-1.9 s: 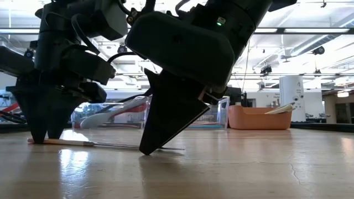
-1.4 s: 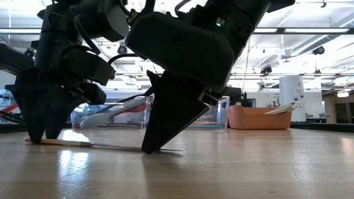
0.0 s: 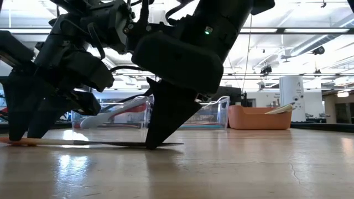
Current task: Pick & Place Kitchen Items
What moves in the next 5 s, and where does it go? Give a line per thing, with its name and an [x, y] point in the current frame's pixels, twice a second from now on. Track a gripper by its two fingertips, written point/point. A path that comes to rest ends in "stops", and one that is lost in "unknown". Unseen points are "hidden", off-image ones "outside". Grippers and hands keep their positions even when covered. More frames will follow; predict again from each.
table knife with orange and cream handle: [87, 143] [86, 141] [84, 140] [81, 139] [80, 139] [80, 139] [81, 139] [82, 141] [92, 136] [141, 102] [178, 58]
robot's left gripper: [10, 158]/outside [9, 157]/outside [8, 157]/outside outside outside outside outside outside [6, 150]/[2, 149] [77, 126]/[75, 125] [158, 74]/[157, 73]
robot's right gripper: [151, 151]/[156, 146] [155, 154]/[155, 154] [150, 154]/[151, 154] [147, 148]/[150, 144] [151, 156]/[151, 156] [153, 159]/[153, 159] [150, 159]/[150, 159] [143, 111]/[145, 114] [230, 121]/[228, 119] [247, 66]/[248, 66] [254, 31]/[256, 39]

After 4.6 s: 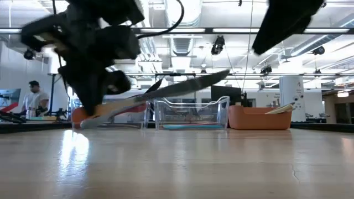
table knife with orange and cream handle: [150, 96] [184, 49] [200, 16] [200, 4] [197, 6] [197, 6] [201, 6] [235, 17] [257, 48] [263, 65] [267, 83]
robot's left gripper: [94, 115]/[92, 114] [165, 69]/[165, 68] [193, 26]/[193, 25] [198, 13]/[198, 11] [200, 3]/[200, 1] [201, 0]/outside [200, 6]/outside [178, 16]/[174, 0] [165, 29]/[161, 17] [158, 39]/[155, 30] [155, 39]/[152, 30]
robot's right gripper: [253, 54]/[254, 57] [252, 31]/[253, 39] [234, 15]/[242, 27] outside/[219, 2] outside outside outside [233, 9]/[233, 9] [251, 49]/[251, 49] [259, 68]/[259, 68] [266, 87]/[266, 87]

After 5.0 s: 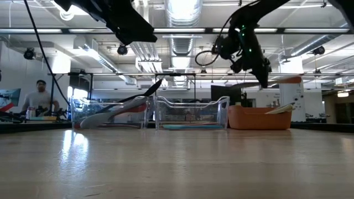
table knife with orange and cream handle: [267, 83] [269, 97] [273, 102] [273, 106] [272, 110] stops
robot's left gripper: [155, 39]/[152, 30] [154, 41]/[151, 34] [154, 44]/[151, 37] [153, 46]/[150, 39] [153, 46]/[150, 40] [152, 47]/[149, 40] [130, 57]/[124, 48] [62, 65]/[35, 53] [16, 85]/outside outside outside
robot's right gripper: [266, 87]/[266, 87] [270, 100]/[270, 100] [272, 107]/[272, 107] [271, 112]/[271, 112] [269, 112]/[269, 111] [257, 95]/[257, 94] [251, 53]/[253, 55] [256, 32]/[257, 35] [264, 52]/[264, 54] [264, 58]/[264, 59] [263, 58]/[264, 59]

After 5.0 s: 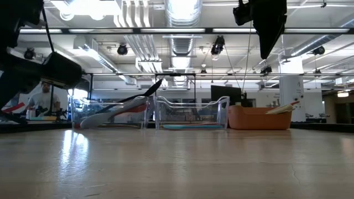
wooden slotted spatula: hidden hidden [3, 146] [3, 166] [28, 159] [60, 149] [110, 103] [132, 68] [139, 59] [133, 74] [126, 89]
robot's left gripper: outside outside [14, 173]/outside outside [1, 155]/outside [17, 130]/outside [60, 104]/[47, 104] [110, 66]/[107, 66] [122, 65]/[122, 65] [122, 77]/[123, 77] [113, 94]/[115, 94]
robot's right gripper: [263, 58]/[264, 59] [263, 58]/[264, 59] [264, 58]/[264, 59] [264, 58]/[264, 59] [264, 58]/[264, 59] [264, 58]/[264, 59] [266, 58]/[266, 59] [266, 48]/[266, 49] [277, 65]/[277, 66] [280, 71]/[280, 71] [272, 69]/[272, 69]

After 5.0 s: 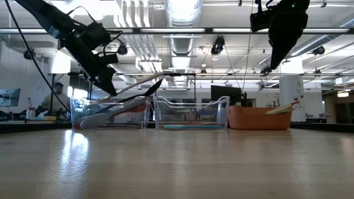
wooden slotted spatula: [126, 89] [122, 96] [122, 107] stops
black serving spoon: [127, 99] [128, 99] [134, 102] stops
robot's left gripper: [113, 94]/[115, 94] [108, 99]/[109, 100] [109, 110]/[110, 111] [106, 100]/[109, 102] [122, 64]/[124, 61] [117, 12]/[117, 12] [87, 21]/[87, 21] [77, 59]/[76, 59] [79, 56]/[77, 56] [93, 59]/[93, 58] [94, 63]/[95, 63]
robot's right gripper: [272, 69]/[272, 69] [272, 69]/[272, 69] [271, 68]/[271, 69] [271, 68]/[271, 69] [245, 59]/[246, 60] [221, 31]/[221, 31] [265, 22]/[265, 22] [272, 50]/[272, 50] [273, 52]/[272, 52] [277, 55]/[277, 55] [270, 59]/[270, 59]

